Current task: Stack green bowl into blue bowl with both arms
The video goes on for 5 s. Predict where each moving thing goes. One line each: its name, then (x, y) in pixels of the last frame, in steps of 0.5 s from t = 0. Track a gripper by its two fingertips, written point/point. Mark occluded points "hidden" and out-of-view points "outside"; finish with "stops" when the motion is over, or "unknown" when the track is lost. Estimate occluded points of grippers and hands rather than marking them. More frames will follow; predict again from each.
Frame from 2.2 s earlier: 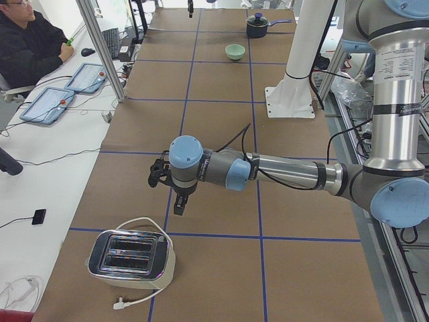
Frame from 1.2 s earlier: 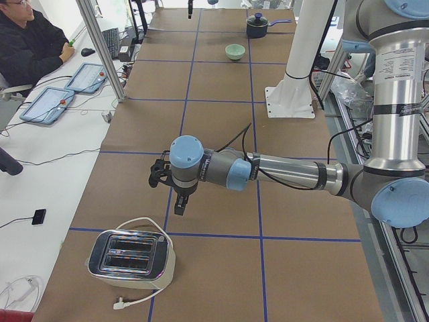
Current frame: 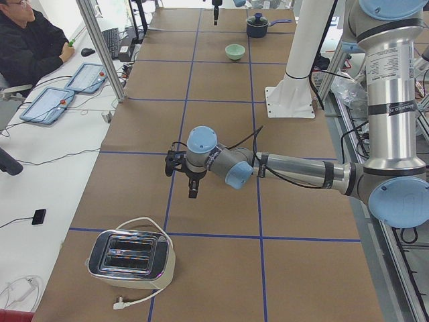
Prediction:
green bowl: (235, 52) (235, 52) (235, 52) (235, 52) (235, 52) (235, 52) (235, 52) (235, 52) (234, 51) (227, 50) (221, 48)
blue bowl: hidden hidden (229, 167) (229, 167) (229, 167) (229, 167) (229, 167) (227, 167) (225, 164) (219, 142) (212, 121)
left gripper: (192, 198)/(193, 195) (199, 191)/(200, 189) (207, 184)/(207, 182) (219, 184)/(219, 182) (224, 183)/(224, 180) (226, 181)/(226, 178) (228, 179)/(228, 176) (228, 179)/(228, 177) (227, 176)/(227, 174) (221, 154)/(221, 152) (215, 132)/(215, 130)
right gripper: (215, 26)/(216, 24) (219, 33)/(219, 32) (222, 41)/(223, 39) (227, 43)/(227, 41) (230, 45)/(230, 43) (232, 48)/(232, 46) (234, 50)/(234, 48) (234, 50)/(234, 49) (233, 50)/(233, 49) (227, 49)/(227, 47) (221, 47)/(221, 46)

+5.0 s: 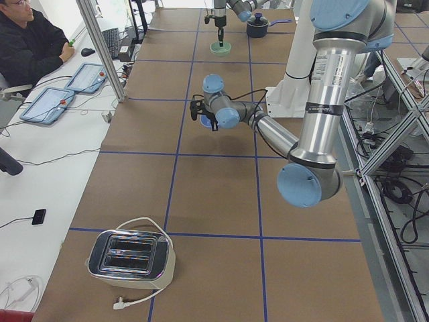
green bowl: (221, 48) (213, 48) (206, 48) (201, 49) (201, 53) (202, 57) (206, 65) (211, 74) (216, 84) stops
blue bowl: (212, 120) (213, 110) (214, 100) (214, 93) hidden hidden hidden hidden (217, 95) stops
left gripper: (214, 131)/(214, 129) (215, 120)/(215, 118) (216, 109)/(216, 107) (216, 103)/(216, 101) (211, 107)/(211, 105) (206, 112)/(206, 110) (202, 128)/(203, 126) (198, 152)/(199, 150) (195, 177)/(196, 174) (194, 188)/(195, 185) (195, 190)/(196, 187)
right gripper: (221, 47)/(221, 46) (215, 47)/(215, 45) (208, 46)/(208, 45) (203, 47)/(203, 45) (204, 51)/(204, 49) (205, 54)/(205, 53) (208, 61)/(208, 60) (214, 71)/(214, 69) (219, 81)/(219, 79) (220, 84)/(220, 82) (217, 84)/(217, 82)

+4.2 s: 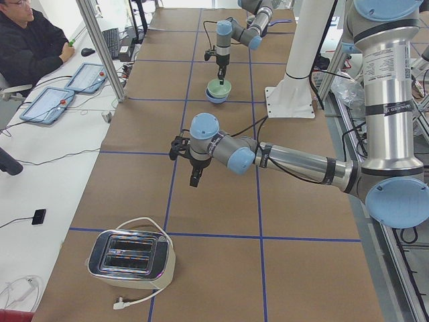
left gripper: (193, 187)/(194, 184) (194, 188)/(195, 186) (195, 190)/(196, 188) (196, 192)/(197, 189) (195, 192)/(197, 190) (195, 193)/(197, 190) (195, 193)/(196, 191) (195, 195)/(196, 192) (189, 200)/(190, 198) (175, 210)/(177, 206) (165, 217)/(166, 213)
right gripper: (221, 85)/(221, 82) (219, 84)/(219, 82) (216, 84)/(216, 82) (215, 83)/(215, 81) (216, 84)/(216, 82) (217, 85)/(217, 83) (217, 87)/(217, 85) (208, 78)/(208, 76) (195, 58)/(195, 56) (190, 38)/(190, 36) (186, 22)/(186, 20)

